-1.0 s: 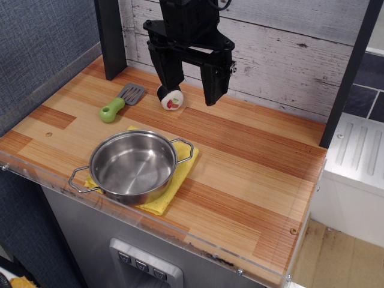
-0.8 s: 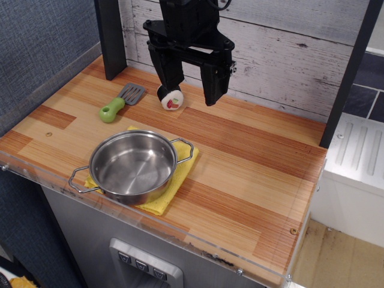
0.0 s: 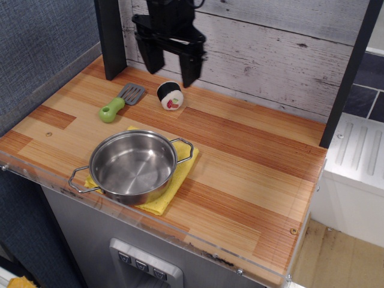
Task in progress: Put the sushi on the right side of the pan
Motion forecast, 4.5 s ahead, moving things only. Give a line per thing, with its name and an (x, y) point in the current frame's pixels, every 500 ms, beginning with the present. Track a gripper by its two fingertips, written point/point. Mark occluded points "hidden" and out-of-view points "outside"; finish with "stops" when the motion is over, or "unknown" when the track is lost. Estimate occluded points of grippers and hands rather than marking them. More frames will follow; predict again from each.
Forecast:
plush sushi roll: (170, 96) (173, 97) (174, 98) (177, 94) (199, 103) (221, 168) (234, 210) (241, 215) stops
black robot gripper: (154, 73)/(188, 86) (156, 83)/(187, 97) (161, 97)/(187, 109) (168, 98)/(188, 107) (190, 107)/(213, 118) (210, 171)/(234, 187) (222, 212)/(247, 231) (211, 189)/(249, 218) (189, 110)/(230, 130) (164, 86)/(203, 103)

